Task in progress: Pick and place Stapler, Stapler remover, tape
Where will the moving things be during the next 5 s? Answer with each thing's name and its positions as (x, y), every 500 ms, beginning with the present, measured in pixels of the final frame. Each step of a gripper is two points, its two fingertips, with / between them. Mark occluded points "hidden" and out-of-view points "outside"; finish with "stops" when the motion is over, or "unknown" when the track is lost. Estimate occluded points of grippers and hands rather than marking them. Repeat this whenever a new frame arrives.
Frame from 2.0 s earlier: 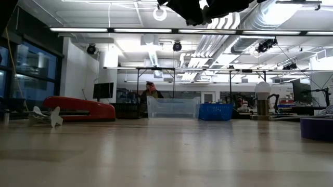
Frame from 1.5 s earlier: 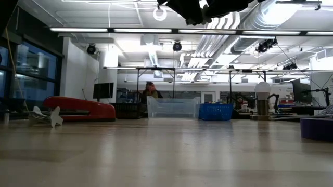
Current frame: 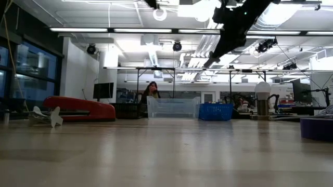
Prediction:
small grey stapler: (209, 62) (211, 83) (212, 96) hidden hidden hidden hidden hidden hidden hidden hidden
robot's left gripper: (152, 6)/(156, 9) (135, 5)/(137, 10) (129, 19)/(132, 23) (126, 29)/(129, 31) (115, 58)/(117, 61) (83, 87)/(94, 90) (57, 94)/(74, 99) (49, 98)/(74, 105) (37, 119)/(66, 123) (27, 122)/(53, 125) (34, 122)/(43, 123)
robot's right gripper: (214, 57)/(215, 58) (215, 79)/(218, 79) (214, 95)/(218, 96) (213, 95)/(220, 97) (211, 76)/(219, 80) (212, 58)/(218, 64) (215, 56)/(219, 62) stops

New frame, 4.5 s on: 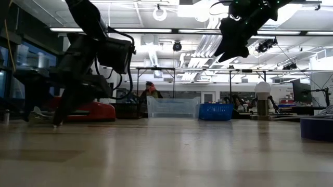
white staple remover: (46, 117) (49, 116) (102, 103) (157, 59) (188, 20) (194, 9) (194, 7) (195, 6) (197, 10) (202, 33) (208, 63)
robot's left gripper: (27, 122)/(53, 125) (34, 122)/(43, 123) (88, 119)/(94, 118) (160, 67)/(164, 65) (188, 25)/(191, 23) (194, 18)/(197, 15) (197, 14)/(200, 11) (199, 12)/(202, 8) (196, 15)/(203, 8) (174, 26)/(180, 23) (150, 38)/(156, 37)
robot's right gripper: (215, 56)/(219, 61) (215, 56)/(219, 61) (214, 51)/(216, 58) (212, 36)/(210, 46) (200, 11)/(196, 21) outside/(190, 3) outside/(191, 1) outside (193, 1)/(191, 5) (195, 25)/(195, 28) (204, 58)/(205, 59)

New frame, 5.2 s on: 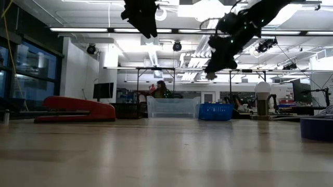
white staple remover: (211, 75) (214, 95) (217, 99) hidden hidden hidden hidden hidden hidden hidden hidden
purple tape roll: (324, 129) (324, 129) (324, 129) (324, 129) (324, 129) (324, 129) (324, 129) (324, 129) (324, 129) (324, 129) (318, 123)
robot's left gripper: (149, 38)/(155, 37) (149, 38)/(155, 37) (150, 38)/(156, 37) (149, 38)/(155, 37) (128, 40)/(134, 40) (128, 40)/(131, 40) stops
robot's right gripper: (205, 71)/(207, 73) (210, 95)/(212, 96) (212, 97)/(215, 98) (209, 93)/(215, 97) (219, 66)/(223, 72) (252, 52)/(259, 60) (277, 48)/(288, 55) (301, 61)/(314, 66) outside (329, 111)/outside outside

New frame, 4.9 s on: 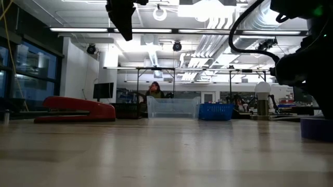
purple tape roll: (324, 129) (297, 102) (270, 74) hidden hidden hidden hidden hidden hidden hidden (198, 1)
robot's left gripper: (128, 41)/(130, 40) (128, 41)/(130, 40) (130, 40)/(132, 39) (158, 28)/(162, 21) outside outside outside outside outside outside outside
robot's right gripper: outside outside (290, 99)/(292, 100) (242, 52)/(243, 53) (228, 9)/(228, 11) outside outside outside outside outside outside

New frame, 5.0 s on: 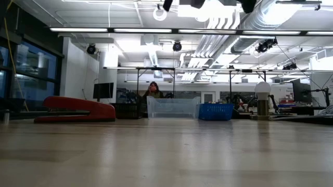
purple tape roll: (198, 1) (171, 39) (155, 75) (137, 89) (134, 95) (136, 97) (137, 97) stops
robot's left gripper: outside (179, 38)/(180, 37) (161, 73)/(163, 71) (145, 86)/(146, 84) (140, 90)/(142, 89) (142, 97)/(144, 95) (143, 95)/(145, 93) (144, 95)/(146, 92) (145, 94)/(150, 85) stops
robot's right gripper: outside outside/(232, 2) (232, 0)/(235, 9) (234, 8)/(239, 16) (236, 11)/(242, 18) (236, 11)/(242, 19) (236, 13)/(243, 20) (237, 13)/(243, 20) (237, 15)/(244, 22) stops

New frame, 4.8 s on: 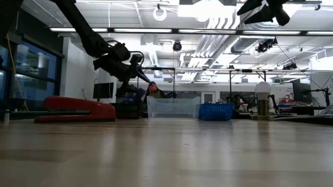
robot's left gripper: (145, 93)/(150, 83) (143, 96)/(149, 86) (138, 94)/(144, 85) (148, 87)/(154, 77) (145, 94)/(152, 84) (147, 92)/(153, 83) (138, 88)/(143, 82) (136, 91)/(138, 93) (136, 98)/(138, 100) (136, 99)/(136, 99) (130, 89)/(130, 89)
robot's right gripper: (237, 15)/(244, 23) (235, 18)/(242, 25) (234, 19)/(241, 26) (234, 20)/(241, 27) (234, 20)/(241, 27) (234, 20)/(241, 27) (234, 19)/(241, 27) (235, 21)/(242, 28) stops

